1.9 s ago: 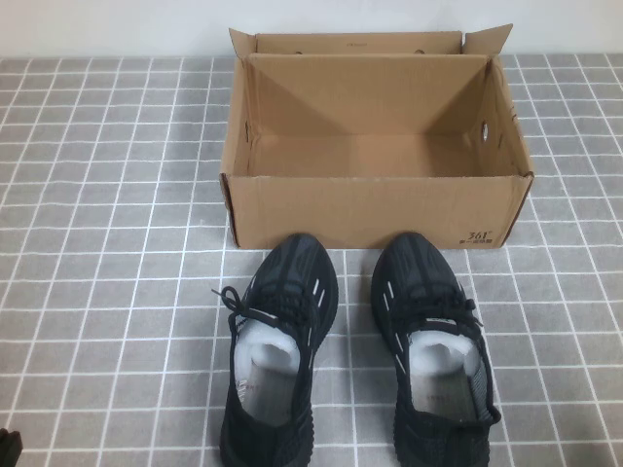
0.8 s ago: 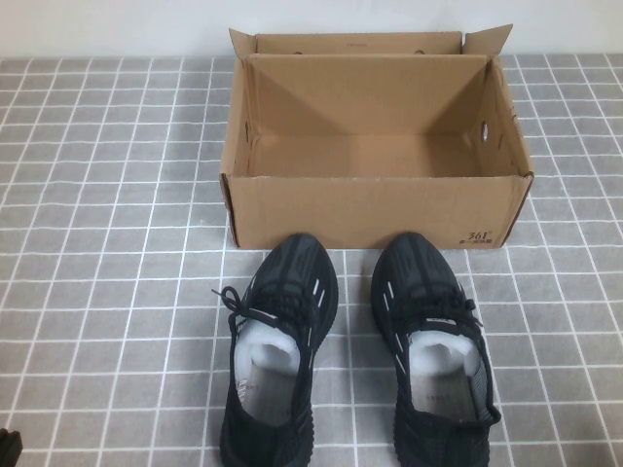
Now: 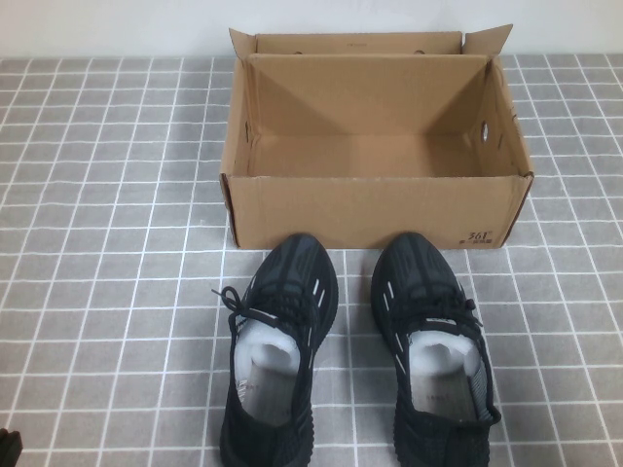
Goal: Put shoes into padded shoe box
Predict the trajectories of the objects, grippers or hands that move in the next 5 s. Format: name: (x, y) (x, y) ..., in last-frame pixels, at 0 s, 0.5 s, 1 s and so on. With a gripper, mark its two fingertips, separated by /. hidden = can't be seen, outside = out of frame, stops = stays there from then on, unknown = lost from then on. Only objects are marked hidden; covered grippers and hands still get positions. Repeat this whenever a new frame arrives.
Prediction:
black sneaker: (435, 352) (435, 352) (435, 352) (435, 352) (435, 352) (435, 352) (435, 352) (414, 341) (394, 329) (332, 177) (309, 87)
robot's right gripper: outside outside outside outside outside (599, 280)/(599, 280) (455, 315)/(463, 284) (424, 326)/(434, 293) (442, 302)/(443, 301) (364, 103)/(365, 103) (364, 1)/(366, 2)

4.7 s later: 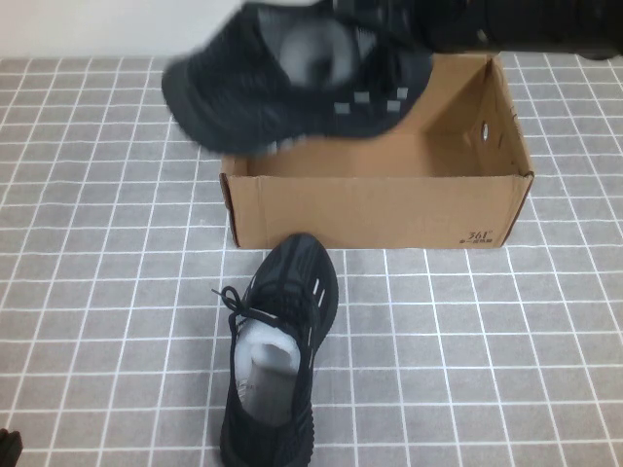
black sneaker: (296, 78) (318, 93) (339, 108) (361, 123) (364, 135) stops
robot's right gripper: (361, 2)/(362, 2) (364, 21)/(365, 21) (373, 49)/(374, 50) (366, 85)/(367, 85) (361, 16)/(392, 21) outside (598, 155)/(598, 155) (621, 203)/(621, 203) outside outside outside

